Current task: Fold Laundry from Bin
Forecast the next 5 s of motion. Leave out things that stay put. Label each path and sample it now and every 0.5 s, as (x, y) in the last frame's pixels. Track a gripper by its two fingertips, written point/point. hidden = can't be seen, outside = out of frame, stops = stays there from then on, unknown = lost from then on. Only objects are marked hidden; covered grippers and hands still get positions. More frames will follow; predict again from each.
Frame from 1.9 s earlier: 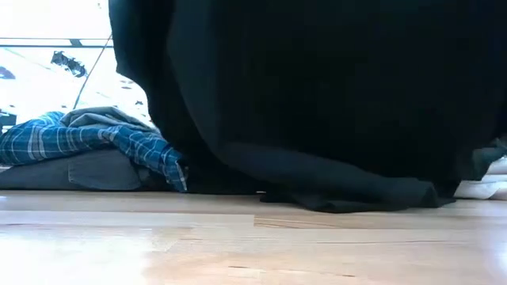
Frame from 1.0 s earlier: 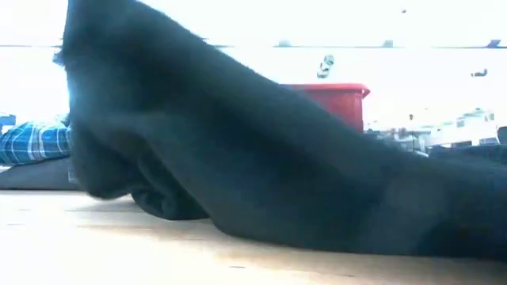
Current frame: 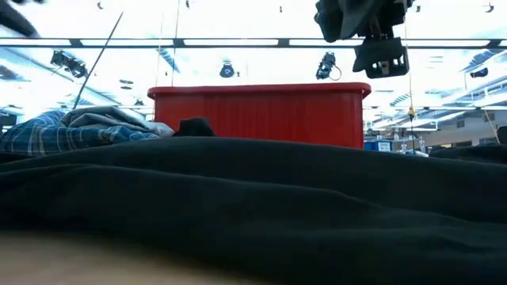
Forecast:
black t-shirt: (269, 202) (277, 207) (274, 211) (271, 214) (269, 215) (275, 213) (297, 202) (295, 205) (293, 207) (265, 214) (257, 215)
robot's left gripper: (33, 20)/outside (160, 255)/(295, 174) outside outside/(2, 223) outside/(31, 212) outside outside/(21, 221) (99, 220)/(174, 203) (92, 257)/(114, 255) outside outside
robot's right gripper: (347, 38)/(358, 69) (409, 56)/(403, 80) (405, 44)/(398, 65) (374, 75)/(369, 93) (294, 153)/(298, 164) (297, 199)/(297, 199) (283, 115)/(285, 115) (320, 131)/(322, 135) (335, 114)/(335, 121) (319, 154)/(327, 162) (322, 168)/(335, 179)

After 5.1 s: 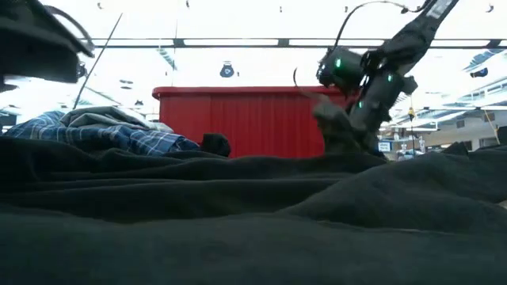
black t-shirt: (257, 215) (257, 215) (251, 154) (224, 143) (215, 145) (213, 146) (213, 146) (219, 144) (257, 123) (275, 99) (272, 83)
robot's left gripper: outside (6, 174)/(6, 174) (147, 30)/(147, 30) (142, 19)/(142, 19) (134, 28)/(134, 28) (139, 33)/(140, 33) (136, 35)/(137, 35) (131, 36)/(132, 36) outside outside outside
robot's right gripper: (320, 176)/(334, 185) (320, 186)/(321, 187) (349, 60)/(350, 60) (348, 86)/(348, 87) (361, 104)/(370, 105) (383, 105)/(391, 111) (378, 145)/(381, 149) (380, 148)/(380, 149) (389, 21)/(389, 21) outside outside

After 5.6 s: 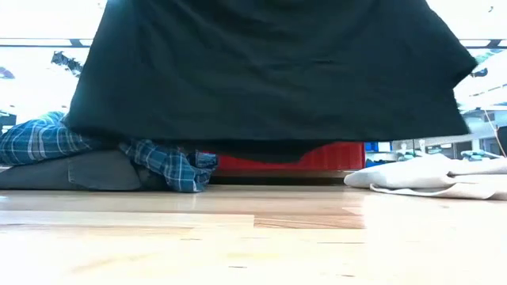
black t-shirt: (268, 63) (290, 68) (272, 87) (247, 97) (236, 70) (248, 85) (258, 123) (255, 125) (255, 123) (257, 131) (250, 162)
robot's left gripper: outside outside outside outside outside outside outside outside outside outside (55, 85)/(56, 85)
robot's right gripper: outside outside outside outside outside outside outside outside outside outside (457, 106)/(457, 106)

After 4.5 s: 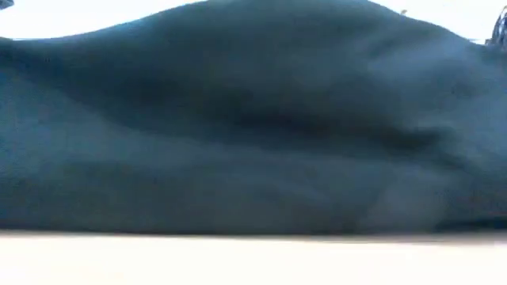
black t-shirt: (257, 131) (250, 162) (234, 176) (234, 176) (234, 177) (237, 183) (240, 189) (242, 194) (242, 195) (246, 198) (265, 207)
robot's left gripper: outside (55, 85)/(56, 85) (62, 104)/(72, 103) (104, 59)/(127, 35) (172, 134)/(198, 107) (114, 220)/(144, 205) outside/(23, 161) outside (73, 167)/(121, 140) (106, 208)/(151, 186) (110, 194)/(162, 162)
robot's right gripper: outside (457, 106)/(457, 106) (444, 105)/(455, 116) (401, 40)/(406, 68) (357, 88)/(351, 110) outside/(496, 211) outside (409, 43)/(399, 64) (320, 77)/(313, 94) (296, 112)/(281, 127) (446, 217)/(444, 218)

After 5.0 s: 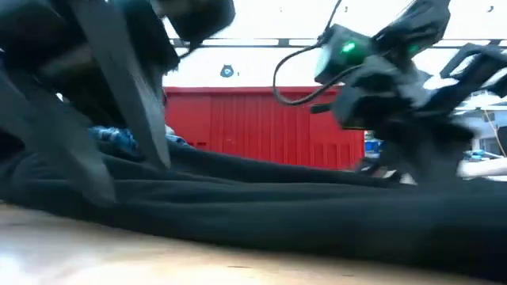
black t-shirt: (265, 207) (263, 207) (261, 206) (261, 206) (260, 203) (259, 197) (307, 160) (333, 125) (299, 95) (291, 91) (285, 90)
robot's left gripper: (110, 194)/(162, 162) (117, 132)/(177, 85) (50, 214)/(140, 182) (71, 251)/(142, 238) (146, 239)/(154, 237) (190, 219)/(191, 219) (243, 144)/(244, 143) (244, 25)/(244, 25) outside outside outside
robot's right gripper: (446, 217)/(444, 218) (337, 110)/(329, 125) (334, 108)/(325, 140) (312, 107)/(306, 135) (253, 164)/(252, 190) (239, 191)/(239, 195) (286, 117)/(286, 120) (282, 31)/(281, 33) outside outside outside

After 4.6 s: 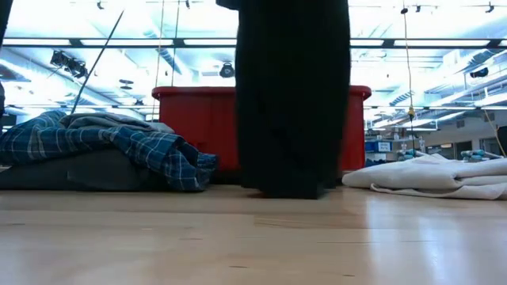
black t-shirt: (292, 91) (283, 89) (274, 88) (299, 102) (347, 126) (395, 150) (385, 156) (360, 158) (366, 170) stops
robot's left gripper: outside outside outside outside outside outside outside (249, 93)/(250, 93) (247, 134)/(258, 139) (284, 75)/(301, 71) (346, 64)/(362, 55)
robot's right gripper: outside outside outside outside outside outside (427, 7)/(427, 10) (349, 113)/(350, 114) (343, 154)/(354, 162) (327, 98)/(348, 120) (368, 93)/(390, 110)

